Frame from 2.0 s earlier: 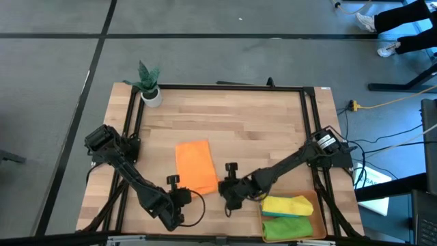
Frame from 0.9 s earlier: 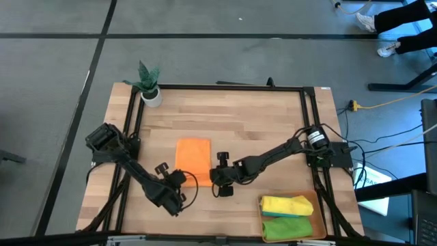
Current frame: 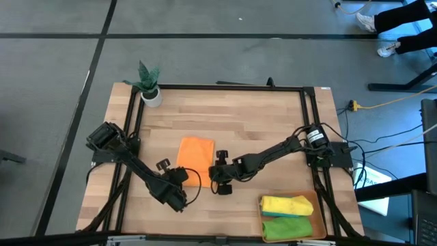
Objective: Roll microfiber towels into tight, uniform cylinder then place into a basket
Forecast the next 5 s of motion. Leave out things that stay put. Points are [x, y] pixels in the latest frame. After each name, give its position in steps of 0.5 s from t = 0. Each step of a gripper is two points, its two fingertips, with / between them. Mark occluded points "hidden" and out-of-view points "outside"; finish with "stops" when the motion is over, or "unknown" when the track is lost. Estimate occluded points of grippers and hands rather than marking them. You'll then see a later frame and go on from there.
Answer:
robot's left gripper: [177, 174]/[178, 176] [175, 171]/[176, 173] [173, 171]/[174, 173] [174, 171]/[175, 173] [171, 163]/[172, 166] [170, 170]/[172, 172] [175, 166]/[175, 167] [175, 160]/[176, 163] [170, 166]/[172, 170] [164, 177]/[166, 181] [163, 179]/[166, 183]
robot's right gripper: [213, 177]/[212, 170] [212, 175]/[212, 167] [212, 175]/[212, 167] [212, 175]/[212, 167] [212, 173]/[212, 166] [212, 173]/[212, 166] [212, 173]/[212, 166] [212, 172]/[212, 165] [211, 185]/[209, 177] [205, 195]/[202, 189] [201, 186]/[199, 179]

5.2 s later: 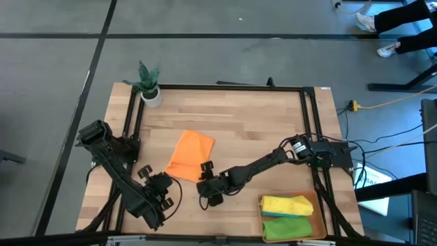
orange microfiber towel: [189, 156] [189, 154] [190, 154] [190, 154] [190, 159] [190, 164] [190, 165] [189, 164] [188, 161] [186, 152] [185, 144]
robot's left gripper: [163, 180]/[166, 183] [171, 184]/[173, 188] [174, 177]/[174, 181] [172, 169]/[172, 173] [171, 177]/[171, 178] [175, 190]/[175, 190] [175, 185]/[175, 185] [171, 189]/[171, 189] [171, 183]/[171, 183] [170, 170]/[170, 170] [170, 162]/[170, 162]
robot's right gripper: [202, 185]/[200, 178] [204, 178]/[204, 177] [204, 179]/[204, 179] [204, 179]/[204, 179] [206, 181]/[206, 181] [211, 189]/[210, 189] [207, 182]/[207, 182] [209, 190]/[209, 190] [207, 181]/[207, 181] [202, 166]/[202, 166] [200, 152]/[200, 152]

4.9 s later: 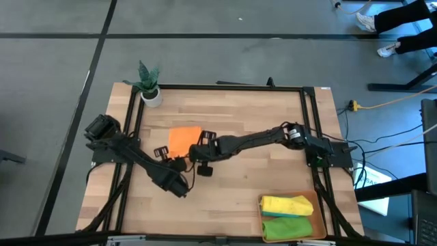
orange microfiber towel: [185, 146] [186, 139] [185, 137] [188, 154] [189, 175] [188, 184] [189, 183] [193, 181] [193, 187] [195, 192] [196, 191]
robot's left gripper: [171, 164]/[171, 164] [168, 151]/[168, 151] [167, 151]/[167, 151] [169, 173]/[169, 173] [170, 197]/[170, 197] [167, 211]/[167, 211] [168, 203]/[168, 203] [171, 198]/[171, 198] [168, 203]/[168, 203] [172, 207]/[172, 207] [174, 204]/[174, 204]
robot's right gripper: [200, 153]/[200, 153] [201, 147]/[201, 147] [201, 147]/[201, 147] [206, 167]/[206, 167] [210, 191]/[210, 190] [210, 203]/[210, 203] [206, 190]/[206, 190] [208, 184]/[208, 184] [210, 200]/[210, 200] [214, 211]/[214, 211] [214, 207]/[214, 206]

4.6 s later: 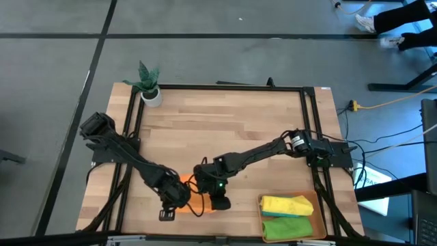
orange microfiber towel: [195, 193] [197, 191] [197, 189] [200, 188] [201, 187] [199, 187] [198, 188] [197, 189] [197, 189] [198, 189] [198, 182]
robot's left gripper: [172, 207]/[172, 207] [174, 202]/[174, 202] [177, 192]/[177, 192] [179, 189]/[179, 191] [177, 185]/[177, 188] [175, 185]/[175, 189] [172, 191]/[172, 194] [172, 193]/[172, 197] [172, 193]/[172, 197] [174, 195]/[174, 199] [178, 198]/[177, 202]
robot's right gripper: [214, 211]/[214, 211] [213, 204]/[213, 204] [211, 196]/[211, 195] [211, 198]/[211, 194] [208, 194]/[208, 188] [211, 201]/[209, 193] [210, 207]/[206, 200] [211, 213]/[206, 206] [213, 213]/[208, 207] [212, 207]/[209, 202] [209, 201]/[209, 200]

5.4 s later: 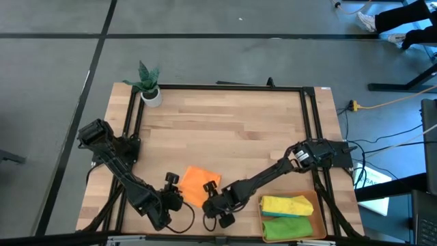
robot's left gripper: [181, 193]/[180, 196] [177, 200]/[176, 203] [178, 192]/[177, 195] [180, 191]/[179, 194] [180, 190]/[180, 191] [173, 204]/[173, 204] [176, 206]/[176, 206] [182, 209]/[181, 212] [182, 200]/[181, 204] [182, 201]/[181, 205] [180, 204]/[180, 204]

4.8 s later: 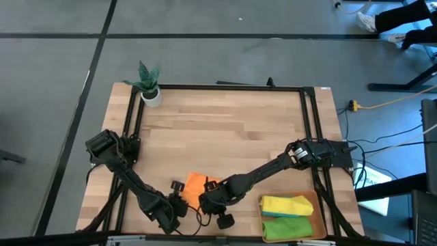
orange microfiber towel: [200, 193] [198, 196] [196, 200] [195, 206] [194, 212] [195, 213] [196, 209] [196, 204] stops
robot's left gripper: [181, 202]/[181, 202] [178, 210]/[178, 210] [177, 212]/[177, 212] [178, 216]/[178, 216] [176, 227]/[176, 227] [178, 221]/[178, 221] [178, 215]/[178, 215] [179, 206]/[179, 206] [178, 201]/[178, 201] stops
robot's right gripper: [211, 212]/[211, 211] [211, 212]/[211, 211] [212, 212]/[212, 211] [216, 217]/[216, 216] [214, 214]/[213, 214] [216, 216]/[216, 216] [212, 201]/[212, 201] [211, 203]/[211, 200] [209, 205]/[207, 198] [210, 200]/[208, 193] [209, 206]/[205, 199]

